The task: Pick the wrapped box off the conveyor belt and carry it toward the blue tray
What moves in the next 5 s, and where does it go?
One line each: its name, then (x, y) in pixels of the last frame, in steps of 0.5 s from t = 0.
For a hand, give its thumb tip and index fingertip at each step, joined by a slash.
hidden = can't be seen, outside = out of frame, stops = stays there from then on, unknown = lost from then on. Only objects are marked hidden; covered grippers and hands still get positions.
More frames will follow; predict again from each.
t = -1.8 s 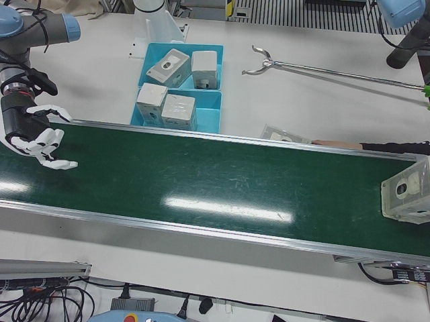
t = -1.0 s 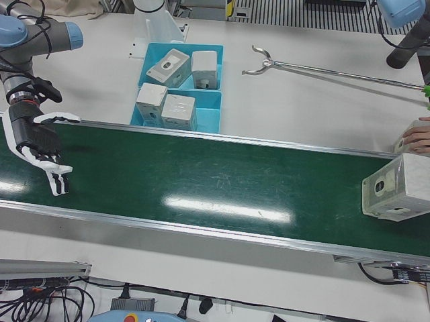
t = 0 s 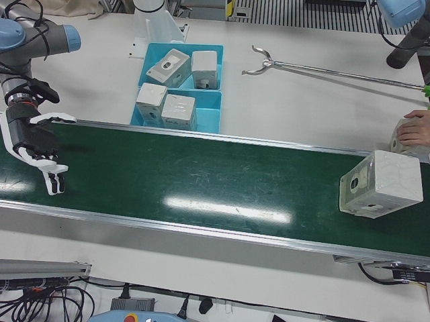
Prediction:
large wrapped white box: (380, 184) (365, 183) (351, 181) (337, 179) (324, 178) (311, 176) (297, 174) (283, 173) (270, 171) (256, 170) (242, 168)
small wrapped white box: (409, 138) (409, 138) (408, 138) (407, 138) (407, 138) (408, 138) (409, 138) (413, 140) (417, 141) (420, 143) hidden
left robot hand: (75, 120)/(67, 168) (66, 118)/(56, 163) (56, 117)/(44, 163) (51, 118)/(36, 168) (51, 117)/(36, 168) (50, 116)/(36, 168) (50, 117)/(36, 168) (50, 117)/(36, 168) (51, 118)/(37, 168) (52, 118)/(38, 168) (54, 111)/(43, 168)
human hand on the right: (404, 116)/(398, 128) (406, 114)/(399, 123) (405, 114)/(396, 120) (402, 114)/(388, 121) (401, 112)/(380, 120) (404, 112)/(386, 120) (408, 113)/(400, 121) outside outside outside outside

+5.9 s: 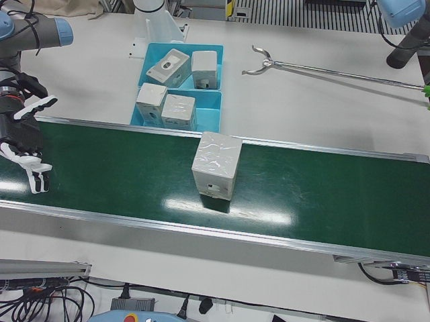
large wrapped white box: (217, 166) (204, 164) (190, 162) (178, 161) (166, 160) (153, 158) (140, 157) (127, 156) (114, 154) (103, 153) (92, 151)
left robot hand: (56, 99)/(51, 167) (63, 110)/(54, 170) (69, 121)/(57, 172) (72, 120)/(61, 171) (76, 118)/(66, 169) (79, 116)/(71, 168) (80, 117)/(71, 169) stops
human hand on the right: outside outside (394, 115)/(383, 124) (396, 115)/(385, 125) (397, 115)/(386, 125) (399, 115)/(388, 125) (400, 115)/(389, 126) (401, 115)/(390, 126) (403, 115)/(391, 126) (409, 116)/(396, 127) (416, 117)/(402, 129)

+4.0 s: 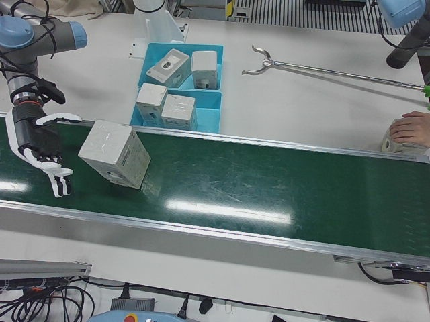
large wrapped white box: (115, 154) (104, 153) (92, 151) (80, 149) (74, 144) (74, 134) (76, 123) (109, 102) (141, 81) (163, 68) (163, 69)
left robot hand: (81, 119)/(72, 172) (80, 119)/(72, 172) (80, 119)/(72, 172) (80, 119)/(72, 172) (80, 116)/(70, 165) (77, 109)/(67, 148) (76, 101)/(65, 130) (101, 84)/(100, 109) (126, 66)/(134, 88) (143, 56)/(161, 79) (142, 55)/(160, 86)
human hand on the right: (402, 115)/(390, 126) (409, 116)/(396, 127) (415, 117)/(401, 129) (416, 119)/(398, 128) (416, 121)/(395, 128) (417, 121)/(398, 129) (417, 121)/(400, 129) stops

